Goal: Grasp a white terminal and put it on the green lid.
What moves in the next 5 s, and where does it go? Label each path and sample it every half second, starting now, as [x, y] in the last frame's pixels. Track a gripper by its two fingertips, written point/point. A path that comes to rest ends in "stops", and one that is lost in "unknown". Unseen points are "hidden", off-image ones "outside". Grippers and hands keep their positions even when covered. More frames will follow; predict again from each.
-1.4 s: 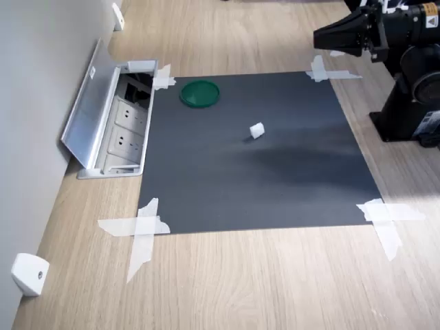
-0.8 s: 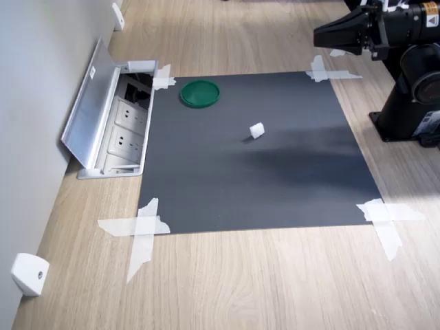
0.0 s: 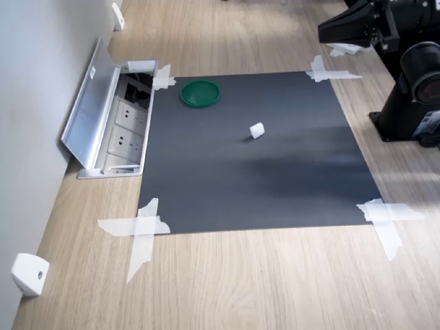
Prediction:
small white terminal block: [257, 131] [257, 131] [257, 131] [257, 131] [257, 131] [257, 131] [257, 131] [257, 131] [258, 130] [228, 72] [200, 69]
gripper: [321, 37]/[321, 37] [309, 44]/[309, 44] [289, 62]/[289, 62] [279, 76]/[270, 60] [276, 106]/[262, 86] [264, 130]/[252, 110] [263, 140]/[251, 121] [261, 138]/[252, 125] [259, 132]/[257, 128] [229, 78]/[228, 74] [200, 71]/[199, 68]

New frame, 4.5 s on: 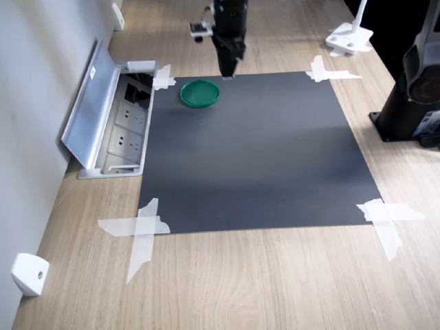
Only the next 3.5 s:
small white terminal block: [228, 72] [200, 69] [200, 77] stops
gripper: [229, 78]/[228, 74] [200, 71]/[199, 68] [199, 80]/[198, 72] [198, 69]/[197, 55] [219, 24]/[219, 24] outside [306, 32]/[306, 32] [315, 64]/[315, 64]

